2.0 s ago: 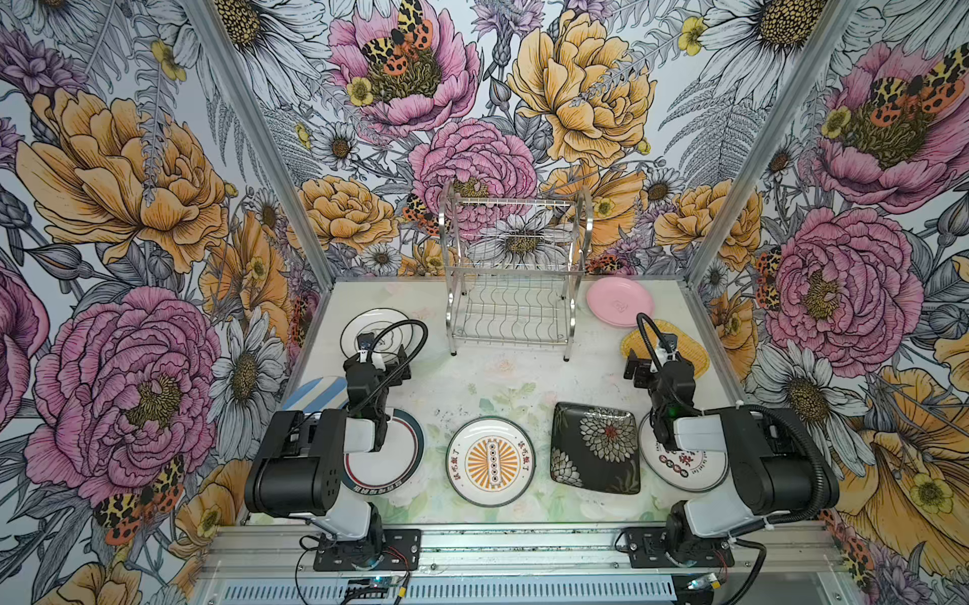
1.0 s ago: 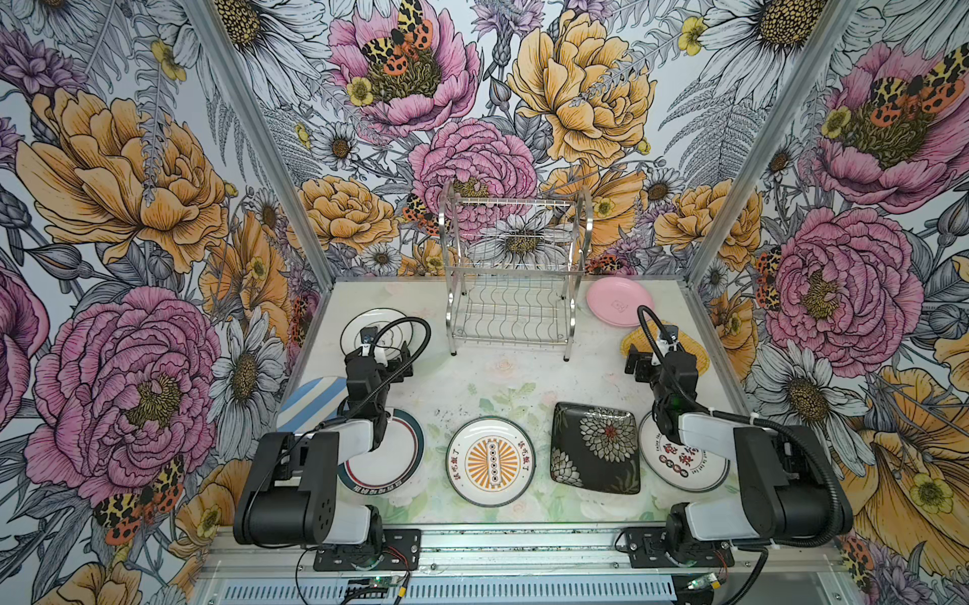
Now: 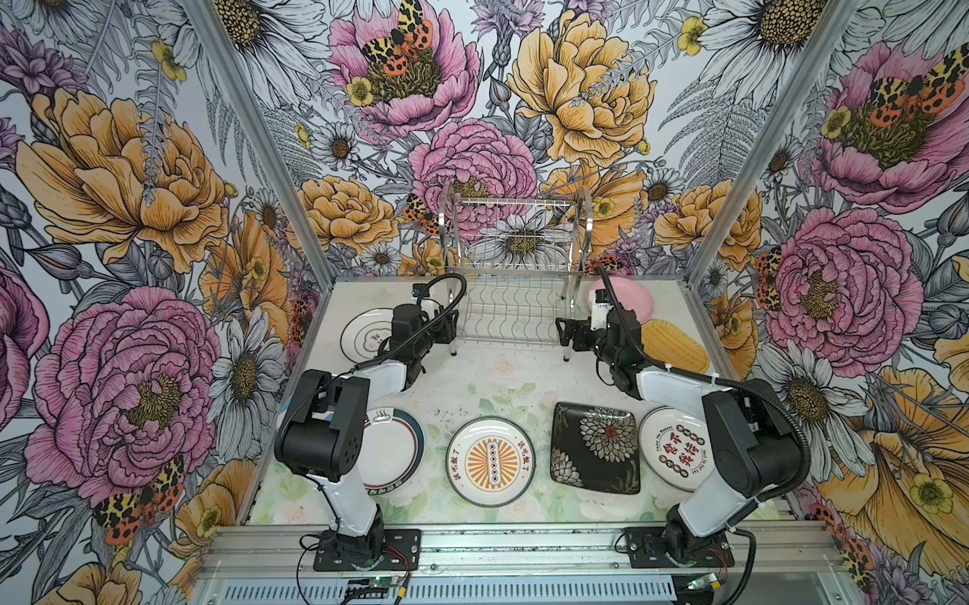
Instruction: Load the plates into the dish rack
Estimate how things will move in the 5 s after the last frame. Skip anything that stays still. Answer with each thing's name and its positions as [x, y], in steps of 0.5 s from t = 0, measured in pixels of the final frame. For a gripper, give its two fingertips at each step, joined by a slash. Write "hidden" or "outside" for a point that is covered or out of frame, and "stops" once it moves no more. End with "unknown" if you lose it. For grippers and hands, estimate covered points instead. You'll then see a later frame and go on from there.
metal wire dish rack: [515, 274] [515, 275] [514, 280] [501, 288] [486, 292] stops
left gripper: [447, 318]/[459, 322] [449, 318]/[457, 321] [450, 324]/[456, 327] [446, 349]/[453, 352] [439, 366]/[447, 369] [436, 375]/[450, 383] [451, 389]/[453, 413] [468, 443]/[465, 461] [466, 458]/[463, 475] [457, 463]/[454, 479] [457, 469]/[453, 484]
right gripper: [557, 319]/[562, 342] [562, 319]/[566, 335] [564, 320]/[569, 334] [557, 320]/[562, 333] [542, 316]/[550, 331] [548, 327]/[557, 348] [560, 351]/[574, 371] [554, 365]/[574, 383] stops

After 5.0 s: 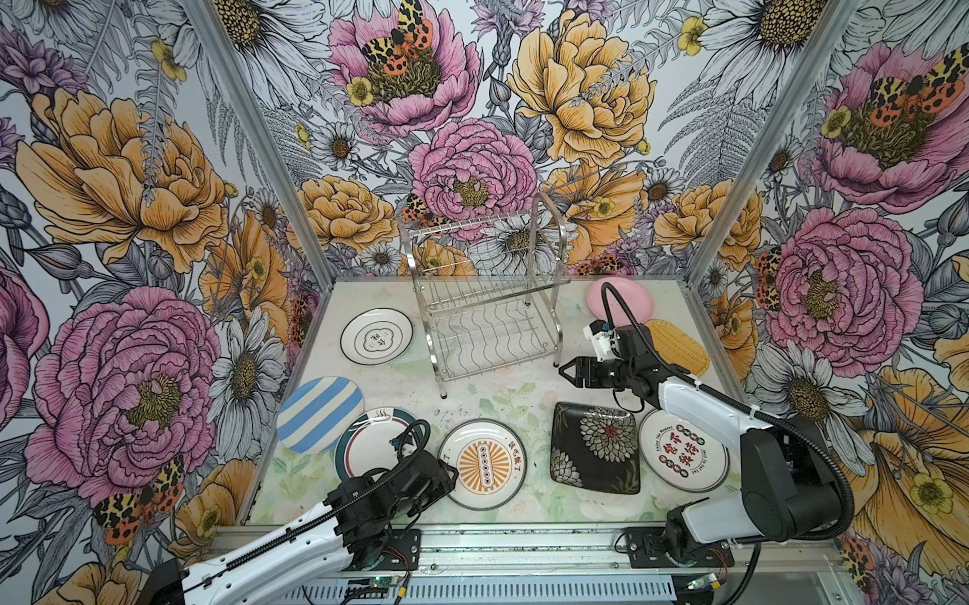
white plate with orange sunburst: [483, 464] [486, 463] [488, 459] [483, 439] [497, 421] [510, 407] [517, 400] [517, 397] [524, 388] [550, 345] [570, 284]
left gripper: [457, 469]/[453, 484] [457, 474]/[453, 484] [458, 471]/[454, 479] [453, 453]/[449, 461] [465, 432]/[462, 438] [477, 416]/[474, 422] [482, 408]/[479, 414] [482, 403]/[479, 409] [486, 393]/[475, 412] [481, 387]/[469, 414] [478, 385]/[469, 413]
right gripper: [557, 369]/[577, 386] [558, 369]/[578, 387] [557, 373]/[578, 390] [550, 378]/[574, 395] [536, 390]/[558, 402] [529, 392]/[549, 401] [527, 384]/[544, 394] [529, 390]/[540, 397] [537, 382]/[545, 389] [566, 341]/[573, 350] [586, 283]/[591, 293]

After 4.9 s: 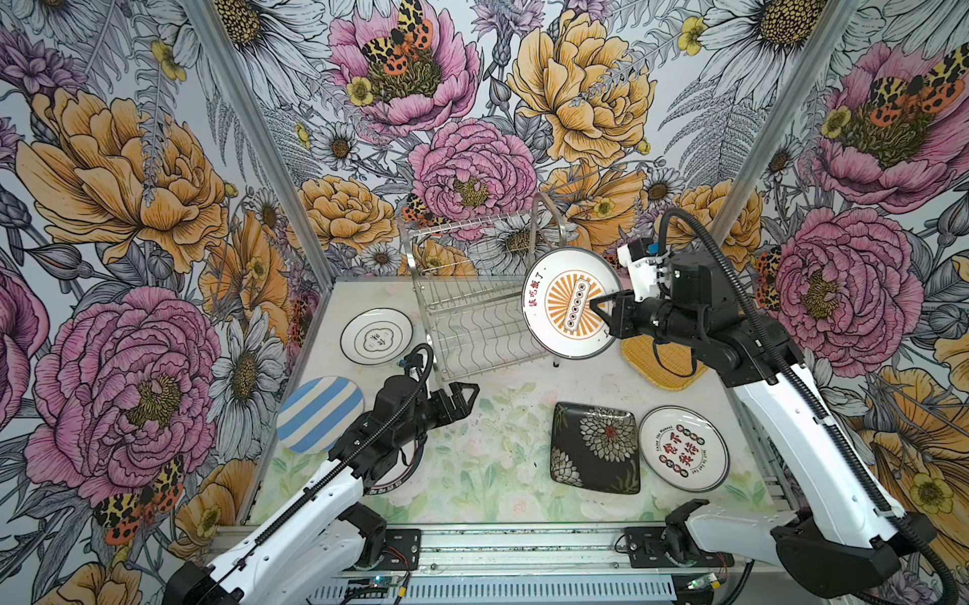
white plate with orange sunburst: [572, 304] [565, 228] [542, 209] [534, 215] [531, 220] [533, 225] [535, 228] stops
right gripper: [589, 301]/[595, 310] [578, 234]/[580, 247] [545, 221]/[550, 228] [533, 226]/[539, 231] [527, 230]/[533, 235] [522, 235]/[530, 239] [522, 235]/[536, 241] [537, 259]/[550, 271] [564, 306]/[570, 325] [591, 352]/[590, 379] [613, 399]/[608, 427]

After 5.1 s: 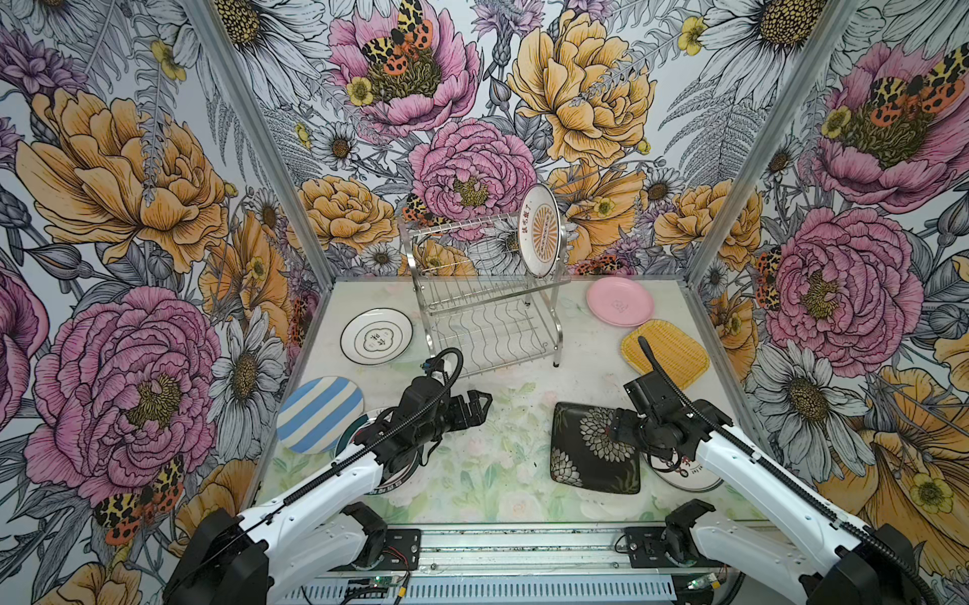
black square floral plate: [595, 448] [595, 448] [595, 448] [582, 443] [565, 437] [538, 440] [518, 445] [519, 445] [521, 445] [526, 442] [519, 428]
left gripper: [492, 395]/[483, 422] [494, 398]/[484, 423] [495, 398]/[486, 423] [495, 398]/[486, 423] [494, 399]/[485, 425] [487, 412]/[479, 438] [481, 430]/[476, 452] [483, 439]/[480, 455] [486, 440]/[483, 452] [488, 437]/[485, 446] [479, 424]/[477, 432]
right gripper: [618, 411]/[613, 439] [619, 430]/[616, 455] [612, 431]/[610, 454] [591, 430]/[592, 450] [572, 416]/[573, 433] [547, 415]/[549, 432] [532, 417]/[535, 433] [546, 414]/[558, 430] [550, 412]/[562, 430] stops

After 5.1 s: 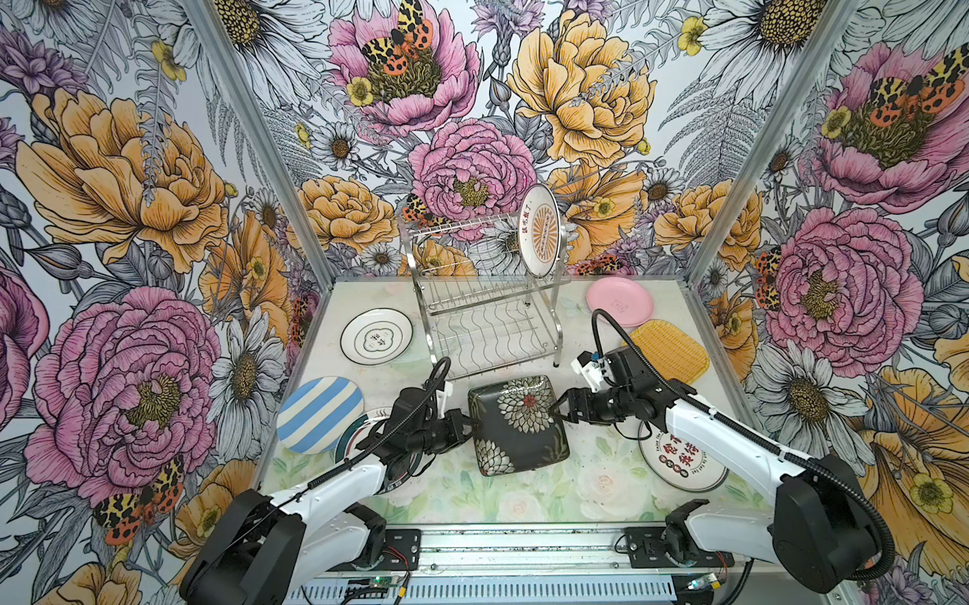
black square floral plate: [518, 425] [521, 416] [522, 416] [522, 413] [536, 401] [562, 356] [565, 307] [549, 254] [523, 221] [515, 217] [516, 215]
left gripper: [477, 422]/[475, 430] [480, 414]/[479, 422] [481, 413]/[480, 420] [483, 408]/[480, 417] [491, 392]/[474, 411] [484, 383]/[469, 408] stops
right gripper: [550, 405]/[566, 422] [538, 394]/[554, 406] [533, 398]/[547, 407] [535, 396]/[544, 404] [553, 384]/[559, 393] [580, 343]/[586, 352] [587, 293]/[593, 302] [573, 250]/[577, 261] [536, 248]/[543, 256] [521, 253]/[528, 258] [520, 254]/[528, 258]

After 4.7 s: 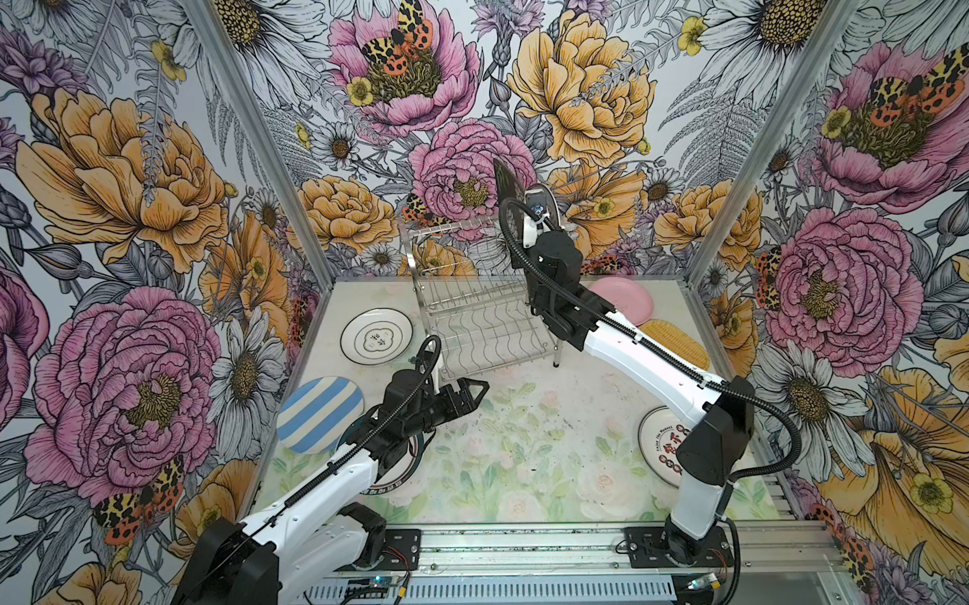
right gripper: [518, 254]/[525, 259] [521, 253]/[529, 258] [523, 254]/[531, 258] [520, 260]/[528, 264] [525, 253]/[537, 257] [532, 244]/[547, 248] [560, 266]/[569, 275] [603, 306]/[602, 323] [647, 347]/[635, 370] [702, 375]/[684, 393] [721, 386]/[699, 400]

